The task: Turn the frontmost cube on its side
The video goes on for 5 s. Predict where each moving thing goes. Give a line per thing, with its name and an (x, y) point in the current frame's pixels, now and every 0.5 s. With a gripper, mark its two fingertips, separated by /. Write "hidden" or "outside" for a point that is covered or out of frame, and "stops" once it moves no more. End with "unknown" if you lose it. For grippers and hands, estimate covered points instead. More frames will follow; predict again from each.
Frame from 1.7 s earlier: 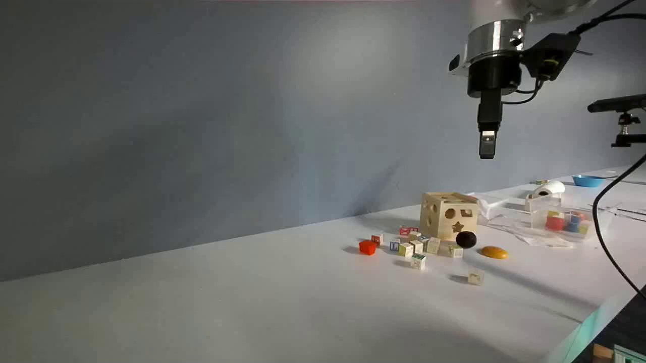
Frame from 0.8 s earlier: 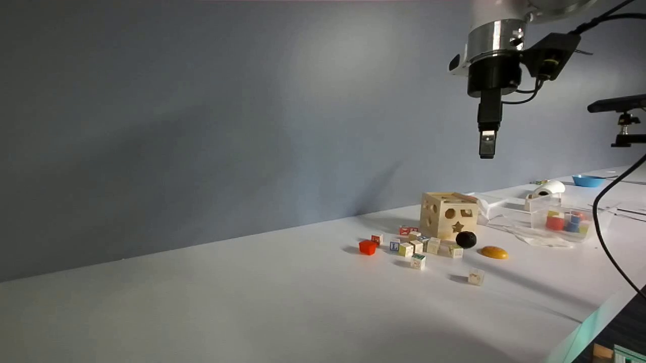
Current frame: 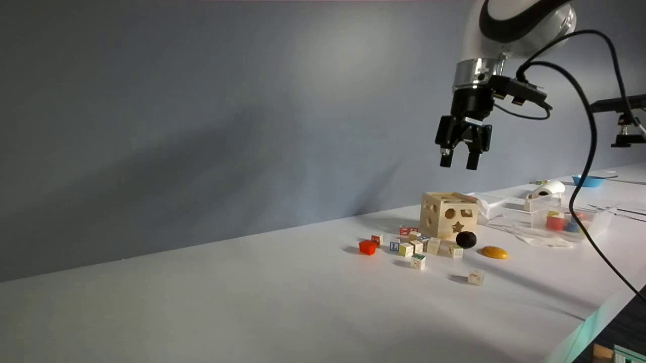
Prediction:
gripper: (471, 169)/(447, 167) (477, 196)/(444, 195) (490, 225)/(451, 225) (498, 247)/(457, 246) (498, 249)/(459, 248) (507, 256)/(468, 257) (500, 264)/(463, 263) (490, 274)/(453, 273) (484, 277)/(447, 275) (485, 276)/(449, 274) (497, 275)/(460, 276)

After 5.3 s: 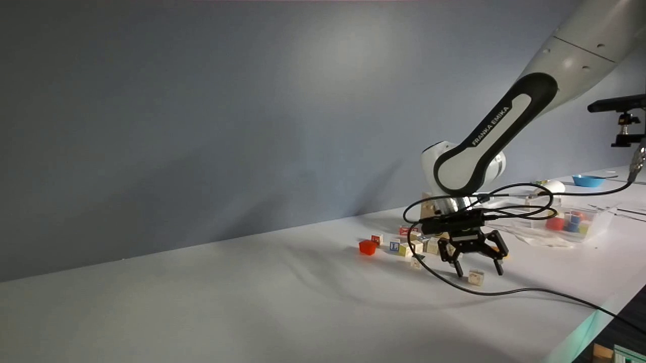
wooden alphabet cube: (475, 277) (475, 277) (473, 277) (479, 270) (505, 256) (522, 243) (513, 241) (490, 256) (486, 260) stops
gripper: (500, 273)/(463, 275) (497, 272)/(461, 273) (492, 275)/(461, 275) (478, 276)/(464, 276) (500, 268)/(485, 271) (537, 235)/(525, 244) (517, 239)/(507, 247) (495, 255)/(486, 262) (492, 253)/(478, 262) (492, 249)/(474, 262) (474, 249)/(447, 264)

